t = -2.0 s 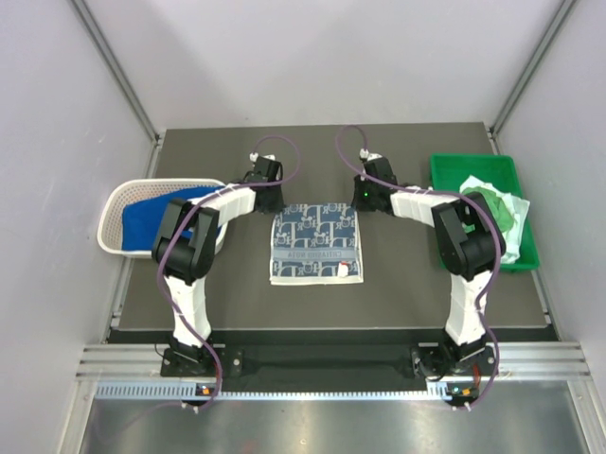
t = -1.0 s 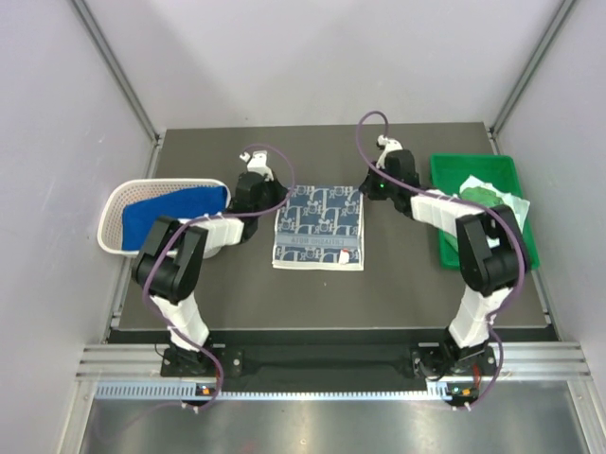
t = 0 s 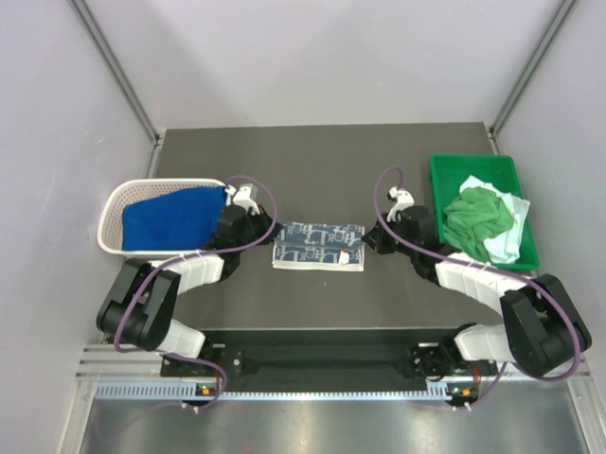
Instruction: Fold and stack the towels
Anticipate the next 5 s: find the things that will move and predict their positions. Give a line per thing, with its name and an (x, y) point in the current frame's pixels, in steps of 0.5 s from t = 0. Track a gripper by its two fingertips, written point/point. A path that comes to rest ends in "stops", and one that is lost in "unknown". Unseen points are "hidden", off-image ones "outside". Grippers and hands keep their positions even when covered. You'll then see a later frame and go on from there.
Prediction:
blue patterned towel: (318, 247) (318, 248) (318, 248) (318, 248) (318, 248) (319, 249) (316, 247) (294, 236) (273, 226) (252, 214) (230, 195)
robot's left gripper: (281, 226)/(281, 226) (279, 238)/(281, 238) (267, 233)/(272, 232) (277, 248)/(278, 247) (272, 256)/(275, 255) (267, 244)/(281, 240) (279, 252)/(292, 248) (290, 250)/(293, 250) (266, 229)/(266, 229) (206, 200)/(206, 200) (189, 191)/(189, 191)
robot's right gripper: (363, 237)/(363, 237) (362, 247)/(364, 247) (362, 250)/(368, 249) (354, 256)/(358, 256) (354, 261)/(358, 261) (358, 263)/(362, 264) (361, 265)/(366, 265) (362, 267)/(366, 267) (357, 247)/(364, 247) (353, 249)/(360, 248) (351, 251)/(357, 250)

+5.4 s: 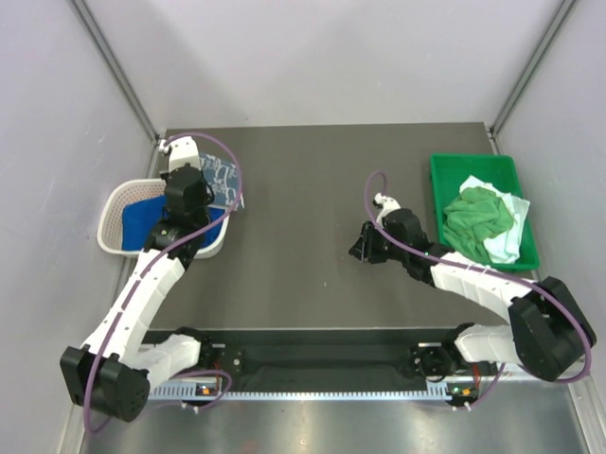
blue patterned towel: (213, 180) (210, 177) (212, 180) (199, 188) (192, 197) (183, 201) (174, 206) (169, 209) stops
robot's left gripper: (184, 176)/(184, 176) (179, 172)/(179, 172) (184, 175)/(184, 175) (166, 184)/(166, 184) (152, 201)/(152, 201) (135, 208)/(135, 208) (127, 219)/(129, 217) (125, 215)/(137, 206) (170, 217)/(182, 208) (260, 217)/(272, 215) (309, 238)/(321, 241)
robot's right gripper: (351, 250)/(356, 250) (349, 246)/(355, 246) (349, 246)/(354, 246) (347, 246)/(352, 245) (344, 249)/(350, 249) (344, 251)/(349, 250) (343, 251)/(348, 250) (343, 251)/(349, 250) (346, 242)/(352, 241) (396, 207)/(406, 209) (460, 213)/(476, 222)

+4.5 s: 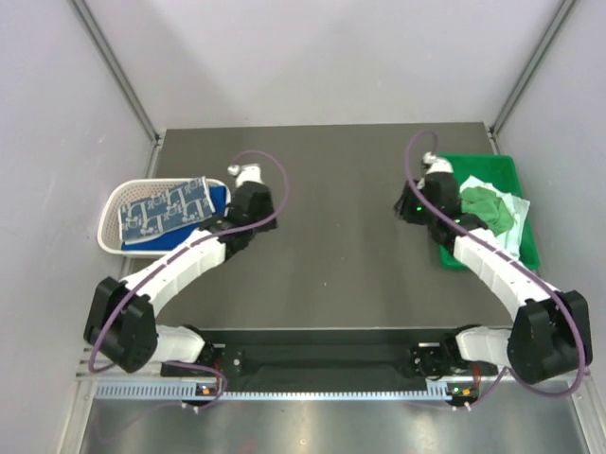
green towel: (475, 222) (475, 222) (475, 223) (474, 206) (394, 200) (332, 254) (308, 288) (307, 289) (307, 289) (307, 289) (312, 280)
robot's left gripper: (260, 217)/(272, 215) (309, 238)/(321, 241) (313, 243)/(324, 246) (309, 240)/(321, 243) (284, 208)/(298, 211) (243, 207)/(257, 205) (283, 233)/(295, 232) (297, 231)/(307, 232) (300, 235)/(310, 236) (306, 233)/(308, 233) (298, 228)/(298, 228)
robot's right gripper: (396, 207)/(406, 209) (460, 213)/(476, 222) (469, 216)/(473, 218) (478, 175)/(478, 175) (376, 156)/(376, 156) (291, 275)/(291, 275) (312, 285)/(324, 278) (360, 255)/(373, 254) (357, 254)/(368, 254) (358, 250)/(367, 250) (364, 243)/(364, 243)

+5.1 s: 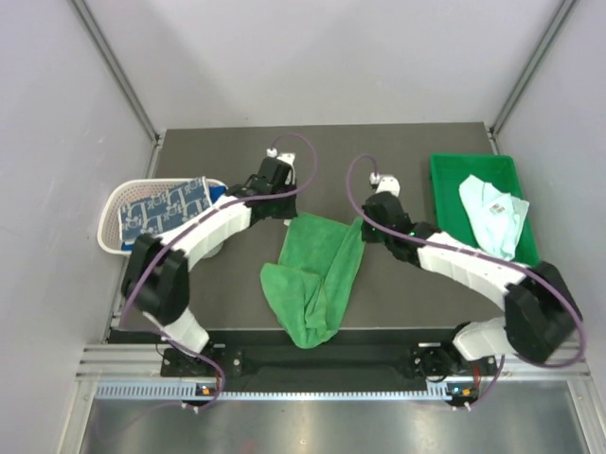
green towel: (313, 276) (324, 244) (332, 221) (332, 218) (333, 215) (332, 215) (333, 213) (333, 232) (333, 240) stops
robot's left gripper: (294, 213)/(294, 213) (281, 184)/(281, 184) (256, 153)/(256, 153) (234, 128)/(234, 128) (272, 97)/(272, 97) (288, 127)/(288, 127) (289, 137)/(289, 137) (288, 174)/(288, 174) (286, 194)/(286, 194) (283, 198)/(283, 198) (281, 216)/(281, 216)
robot's right gripper: (365, 226)/(365, 226) (386, 181)/(386, 181) (427, 165)/(427, 165) (480, 147)/(480, 147) (403, 106)/(403, 106) (377, 124)/(377, 124) (381, 131)/(381, 131) (387, 173)/(387, 173) (387, 209)/(387, 209) (383, 222)/(383, 222) (383, 230)/(383, 230)

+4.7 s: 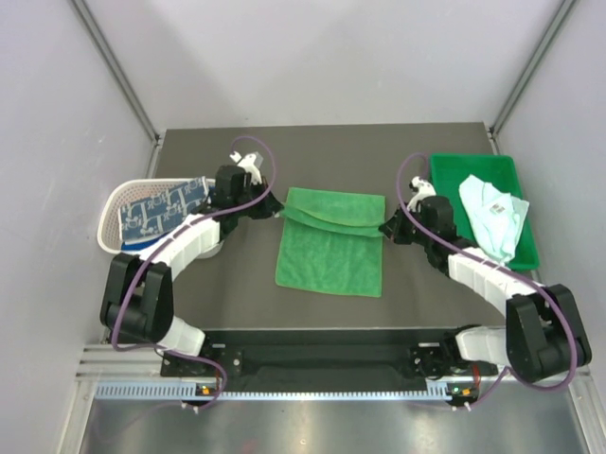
robot's left gripper: (283, 207)/(283, 207) (279, 219)/(279, 219) (277, 229)/(277, 229) (275, 230)/(275, 230) (274, 239)/(274, 239) (274, 247)/(274, 247) (274, 246)/(274, 246) (276, 264)/(276, 264) (276, 261)/(277, 261) (272, 261)/(275, 261) (290, 240)/(292, 240)
robot's right gripper: (380, 228)/(380, 228) (383, 233)/(383, 233) (383, 242)/(383, 242) (383, 244)/(383, 244) (383, 252)/(383, 252) (383, 261)/(383, 261) (382, 262)/(382, 262) (378, 278)/(378, 278) (376, 274)/(382, 274) (378, 278)/(388, 279) (377, 254)/(386, 255)

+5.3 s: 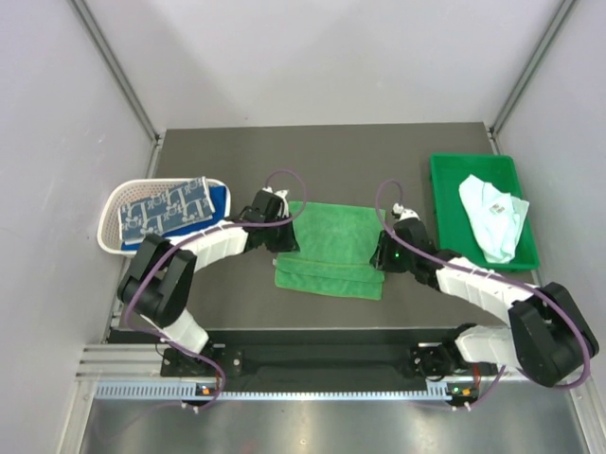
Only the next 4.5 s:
green towel: (331, 250) (331, 250) (331, 250) (331, 250) (331, 250) (331, 250) (331, 250) (331, 249) (329, 244) (327, 236)
robot's left gripper: (297, 250)/(299, 250) (296, 266)/(297, 266) (292, 276)/(293, 276) (290, 270)/(292, 270) (289, 212)/(296, 211) (283, 205)/(291, 205) (284, 203)/(292, 203) (290, 201)/(292, 201) (287, 197)/(287, 197) (278, 192)/(278, 192)
robot's right gripper: (372, 261)/(380, 261) (371, 270)/(379, 270) (370, 280)/(378, 280) (373, 292)/(381, 292) (376, 225)/(384, 226) (380, 220)/(390, 221) (380, 211)/(389, 213) (381, 211)/(383, 212) (379, 207)/(379, 207) (374, 195)/(374, 195)

